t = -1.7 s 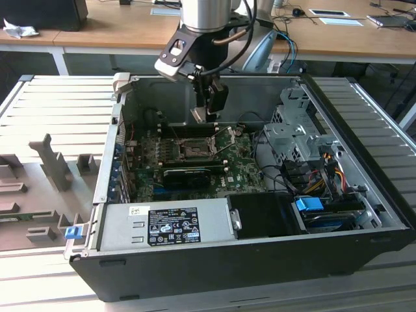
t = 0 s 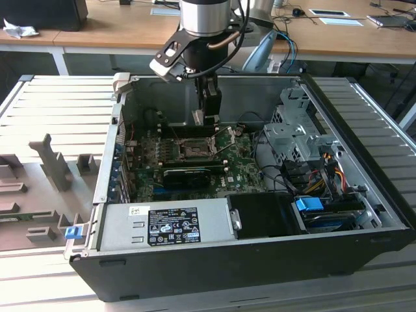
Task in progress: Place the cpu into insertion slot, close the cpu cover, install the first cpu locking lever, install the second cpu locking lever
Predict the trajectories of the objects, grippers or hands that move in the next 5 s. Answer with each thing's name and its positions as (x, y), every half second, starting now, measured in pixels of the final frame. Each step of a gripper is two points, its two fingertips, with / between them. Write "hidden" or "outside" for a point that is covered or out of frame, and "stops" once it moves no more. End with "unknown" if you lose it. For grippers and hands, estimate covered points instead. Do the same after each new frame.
silver square CPU: (204, 117) (204, 117) (204, 118) (204, 120) (203, 121) (203, 122) (203, 124) (202, 125) (202, 126) (202, 127) (201, 132)
gripper: (210, 131)/(206, 117) (210, 132)/(206, 117) (210, 133)/(207, 119) (210, 134)/(206, 120) (209, 136)/(206, 122) (209, 137)/(206, 123) (209, 138)/(206, 124) (208, 140)/(205, 126) (208, 141)/(205, 126) (207, 141)/(204, 127) (206, 146)/(204, 132)

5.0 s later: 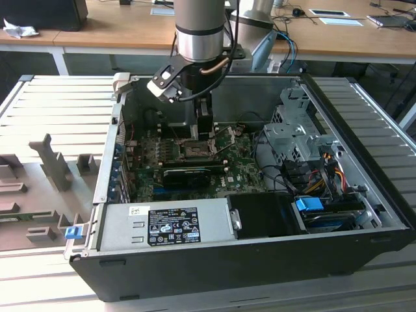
silver square CPU: (201, 132) (199, 134) (198, 136) (198, 137) (197, 139) (197, 140) (197, 141) (197, 142) (196, 145) stops
gripper: (206, 146)/(204, 132) (204, 149)/(202, 135) (203, 150)/(201, 136) (202, 152)/(200, 138) (201, 153)/(199, 139) (201, 154)/(199, 140) (201, 154)/(199, 140) (200, 155)/(199, 141) (200, 159)/(198, 145) stops

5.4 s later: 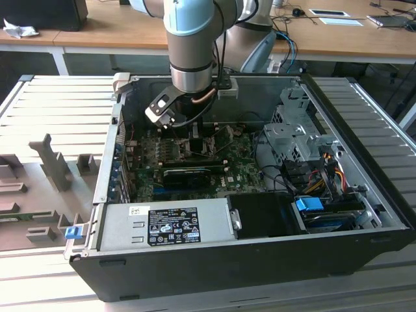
gripper: (199, 162)/(197, 149) (199, 162)/(197, 149) (199, 163)/(197, 147) (199, 161)/(197, 145) (199, 158)/(198, 147) (199, 154)/(198, 150) (198, 152)/(198, 152) stops

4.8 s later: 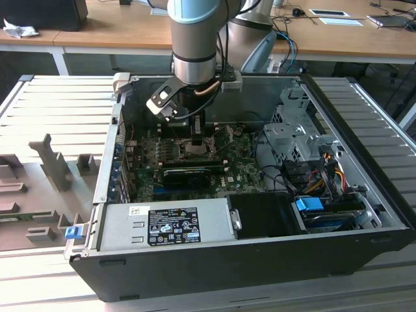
gripper: (200, 150)/(200, 150) (200, 148)/(200, 147) (200, 147)/(200, 147) (200, 146)/(200, 146) (200, 146)/(200, 146) (200, 146)/(200, 146) (200, 145)/(200, 145) (200, 142)/(200, 142) (200, 139)/(200, 139) stops

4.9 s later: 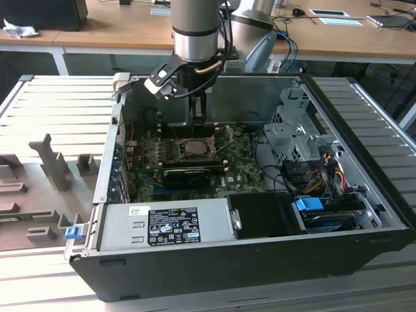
gripper: (200, 137)/(200, 136) (200, 135)/(200, 135) (200, 133)/(200, 133) (200, 132)/(200, 132) (200, 131)/(200, 131) (200, 130)/(200, 130) (200, 129)/(200, 129) (200, 128)/(200, 127) (200, 126)/(200, 126) (204, 126)/(204, 125) (205, 126)/(205, 125)

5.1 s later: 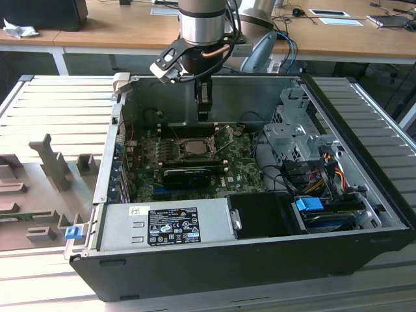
gripper: (205, 126)/(205, 125) (205, 125)/(205, 125) (207, 125)/(207, 125) (208, 125)/(208, 125) (210, 125)/(210, 125) (212, 125)/(212, 124) (214, 124)/(214, 124) (217, 124)/(217, 124) (219, 124)/(219, 124) (220, 127)/(220, 127) (221, 127)/(221, 127)

